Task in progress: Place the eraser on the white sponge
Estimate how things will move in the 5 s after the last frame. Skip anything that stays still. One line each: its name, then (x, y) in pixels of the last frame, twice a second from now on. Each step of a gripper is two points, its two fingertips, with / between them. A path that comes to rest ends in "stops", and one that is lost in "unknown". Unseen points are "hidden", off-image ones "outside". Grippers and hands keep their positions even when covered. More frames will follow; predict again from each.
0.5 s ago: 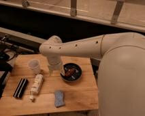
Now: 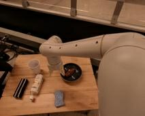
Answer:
robot's right gripper: (50, 76)/(64, 75) (50, 76)/(64, 75) (50, 76)/(64, 75) (50, 76)/(64, 74) (49, 76)/(63, 74) (48, 76)/(62, 73) (46, 76)/(60, 73) (43, 77)/(58, 73) (40, 77)/(54, 72) (37, 76)/(51, 71) (23, 75)/(39, 70)

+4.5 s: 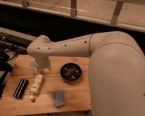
robot's right gripper: (37, 76)/(51, 71) (23, 75)/(39, 70) (22, 77)/(37, 72) (18, 79)/(34, 73) (17, 81)/(32, 75) (15, 84)/(31, 77) (14, 83)/(29, 78) (11, 83)/(26, 80) (9, 85)/(25, 81) (12, 85)/(23, 82) (16, 85)/(19, 84)

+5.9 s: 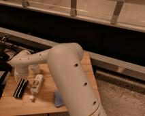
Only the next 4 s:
black striped eraser: (21, 88) (21, 88) (21, 87) (20, 87) (20, 86) (20, 86) (20, 85) stops
robot's right gripper: (12, 84)/(30, 80) (12, 85)/(29, 81) (10, 89)/(28, 84) (12, 90)/(26, 87) (18, 89)/(21, 88) (20, 88)/(21, 87) (21, 86)/(22, 86) (21, 86)/(23, 86) (20, 84)/(22, 84)

